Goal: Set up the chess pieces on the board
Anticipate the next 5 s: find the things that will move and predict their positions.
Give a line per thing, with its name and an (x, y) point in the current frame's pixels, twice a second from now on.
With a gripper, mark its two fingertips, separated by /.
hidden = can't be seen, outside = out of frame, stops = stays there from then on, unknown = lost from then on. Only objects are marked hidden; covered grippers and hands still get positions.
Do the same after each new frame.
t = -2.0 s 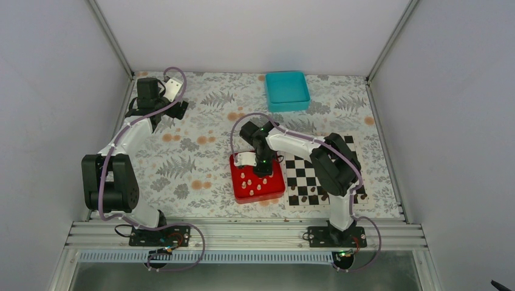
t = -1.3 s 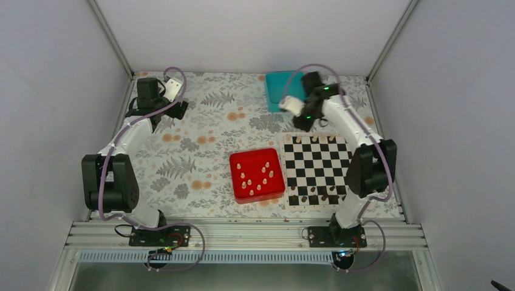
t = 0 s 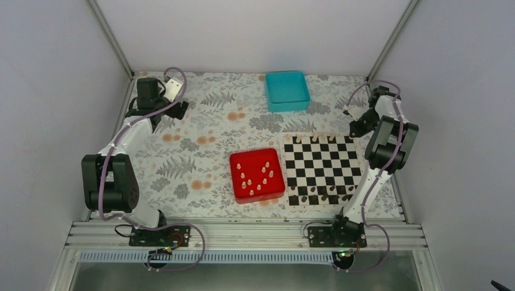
robot's right gripper: (352, 136)/(353, 135) (351, 138)/(352, 137) (348, 138)/(354, 135) (301, 126)/(305, 117) (273, 166)/(275, 157) (272, 175)/(273, 166) (271, 177)/(272, 168) (271, 177)/(272, 172) (271, 165)/(272, 162) (314, 132)/(315, 130) (315, 137)/(316, 135)

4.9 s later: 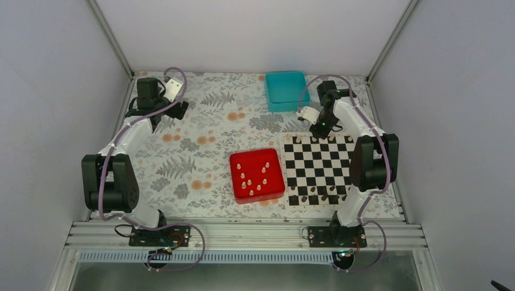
robot's right gripper: (316, 136)/(317, 135) (310, 137)/(311, 135) (309, 135)/(310, 133) (306, 137)/(307, 136) (306, 138)/(307, 137) (302, 131)/(307, 124) (254, 159)/(254, 148) (246, 184)/(244, 174) (244, 192)/(242, 181) (245, 190)/(244, 183) (245, 178)/(245, 175)

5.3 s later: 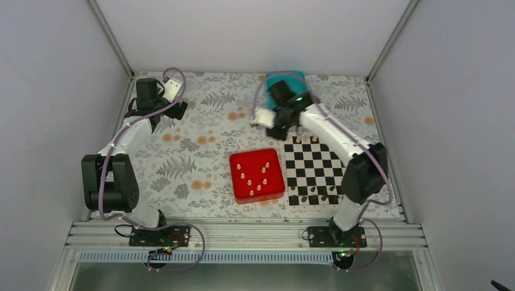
robot's right gripper: (268, 135)/(269, 133) (339, 124)/(341, 123) (340, 135)/(342, 134) (341, 140)/(343, 138) (341, 140)/(346, 136) (324, 113)/(330, 105) (261, 142)/(262, 132) (242, 165)/(242, 156) (237, 170)/(237, 162) stops

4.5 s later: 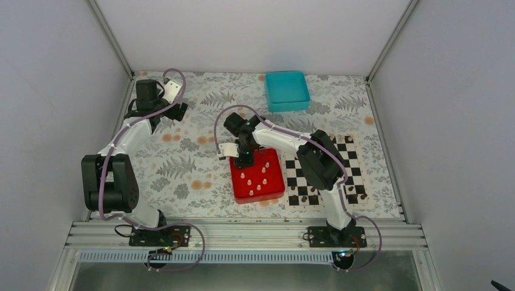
robot's right gripper: (239, 170)/(239, 161) (238, 169)/(238, 164) (243, 161)/(243, 159) (277, 136)/(278, 134) (287, 145)/(287, 144) (289, 145)/(289, 143) (288, 147)/(289, 145) (285, 140)/(288, 134) (262, 159)/(263, 150) (268, 169)/(269, 161) (267, 167)/(269, 160)

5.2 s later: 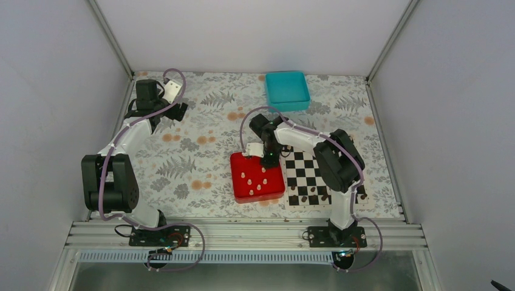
robot's right gripper: (267, 168)/(268, 162) (268, 160)/(269, 159) (297, 137)/(298, 136) (299, 146)/(300, 145) (300, 147)/(301, 146) (299, 148)/(299, 147) (298, 146)/(299, 145) (298, 148)/(299, 145) (290, 136)/(294, 130) (263, 164)/(264, 154) (262, 173)/(263, 164)

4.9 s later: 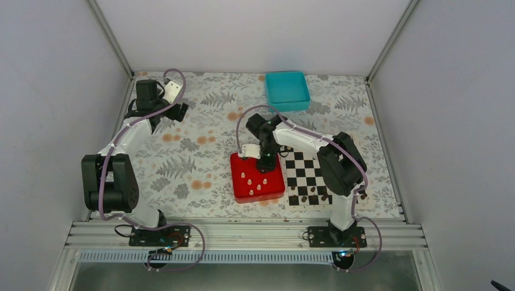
robot's right gripper: (262, 173)/(263, 164) (264, 174)/(265, 169) (268, 163)/(268, 161) (307, 139)/(308, 138) (311, 147)/(312, 146) (308, 148)/(310, 147) (307, 150)/(309, 148) (305, 145)/(308, 141) (265, 160)/(267, 152) (245, 174)/(245, 165) (243, 176)/(243, 167)

